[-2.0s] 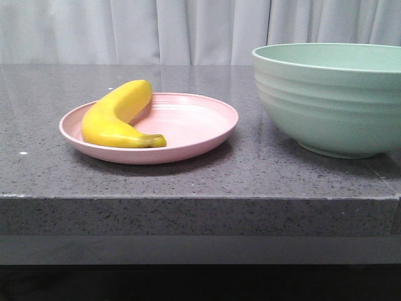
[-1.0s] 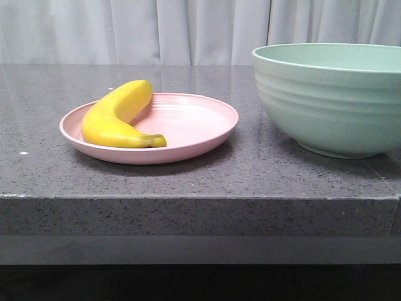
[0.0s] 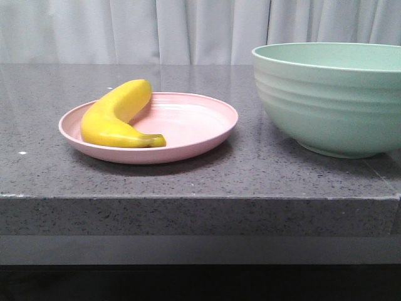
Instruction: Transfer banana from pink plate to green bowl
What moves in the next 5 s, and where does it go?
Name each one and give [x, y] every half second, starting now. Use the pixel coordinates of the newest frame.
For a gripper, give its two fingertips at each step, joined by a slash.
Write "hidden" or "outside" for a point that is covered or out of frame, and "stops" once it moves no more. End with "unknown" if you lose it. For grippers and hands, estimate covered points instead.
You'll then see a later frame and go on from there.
yellow banana: [118, 115] [118, 115] [118, 115] [118, 115] [118, 115] [120, 107] [129, 69] [138, 31] [142, 10] [139, 12] [137, 6]
pink plate: [149, 128] [149, 128] [149, 128] [149, 128] [149, 128] [150, 128] [152, 131] [155, 133] stops
robot's left gripper: outside outside outside [61, 80]/[106, 80] [76, 117]/[120, 118] [83, 129]/[121, 131] [103, 113]/[124, 113] [127, 23]/[150, 19] outside outside outside

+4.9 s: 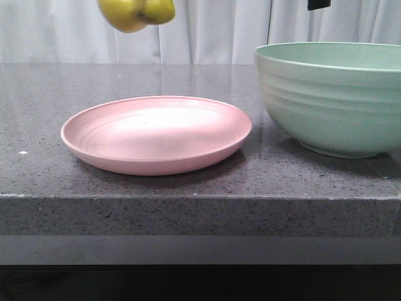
yellow banana: [136, 6] [217, 23] [330, 45] [328, 62] [324, 70] stops

